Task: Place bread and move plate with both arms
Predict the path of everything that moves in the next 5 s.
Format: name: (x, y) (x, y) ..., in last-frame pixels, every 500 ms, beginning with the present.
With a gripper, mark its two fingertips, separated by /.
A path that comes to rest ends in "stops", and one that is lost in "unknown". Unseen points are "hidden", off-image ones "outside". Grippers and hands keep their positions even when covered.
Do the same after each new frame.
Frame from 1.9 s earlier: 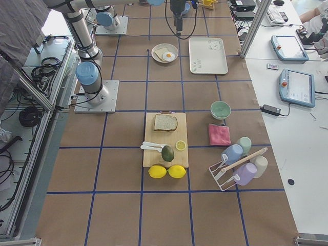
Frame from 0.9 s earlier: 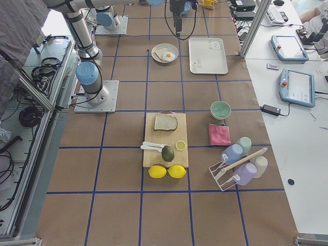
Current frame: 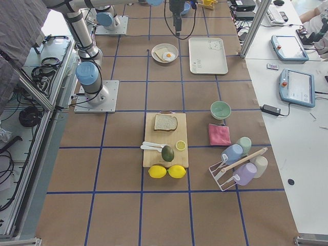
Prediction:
robot's right gripper: (176, 26)/(178, 36) (176, 26)/(178, 35) (176, 26)/(178, 36) (176, 26)/(178, 35) (176, 26)/(178, 35) (176, 26)/(178, 35) (176, 26)/(178, 35) (176, 26)/(178, 36) (178, 36)/(180, 46) (178, 68)/(181, 81) (169, 101)/(170, 116)

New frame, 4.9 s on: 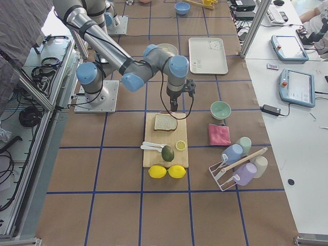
bread slice: (166, 122) (166, 122) (166, 122) (166, 122) (166, 122) (166, 122) (166, 122) (167, 121) (168, 119) (172, 108) (177, 77)
robot's right gripper: (171, 97)/(172, 111) (166, 114)/(166, 128) (165, 119)/(165, 133) (164, 121)/(164, 132) (164, 126)/(164, 129) (165, 127)/(165, 128) (164, 127)/(164, 128) (164, 127)/(164, 127) (168, 121)/(168, 121) (176, 102)/(176, 102) (185, 75)/(185, 75)

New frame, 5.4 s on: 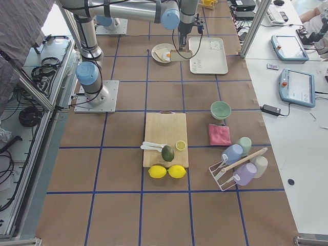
bread slice: (181, 55) (175, 51) (169, 48) (166, 49) (165, 52) stops
robot's left gripper: outside outside outside outside outside outside outside (170, 0)/(173, 6) (166, 23)/(170, 29) (161, 35)/(164, 42) (159, 40)/(162, 45)
robot's right gripper: (182, 53)/(182, 54) (172, 34)/(172, 34) (167, 39)/(167, 39) (166, 43)/(166, 43) (172, 39)/(171, 45) (182, 28)/(182, 38) (185, 27)/(188, 36) (177, 21)/(179, 30) (177, 23)/(179, 33) (177, 26)/(179, 36) (177, 26)/(179, 36)

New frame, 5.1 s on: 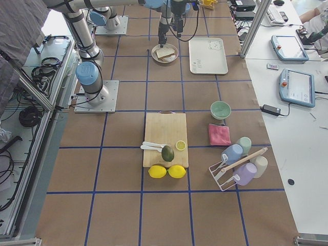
bread slice: (165, 52) (170, 50) (175, 48) (181, 46) (192, 47) (203, 48) (206, 50) (206, 52) stops
round cream plate: (165, 53) (170, 51) (175, 48) (181, 46) (192, 47) (203, 48) (205, 50) (205, 53) stops
robot's left gripper: (159, 40)/(161, 46) (160, 43)/(160, 44) (164, 40)/(164, 41) (175, 36)/(175, 36) (189, 34)/(189, 34) (199, 39)/(199, 39) (199, 43)/(199, 43) (199, 39)/(200, 40) (191, 22)/(196, 25) (176, 3)/(180, 7) outside

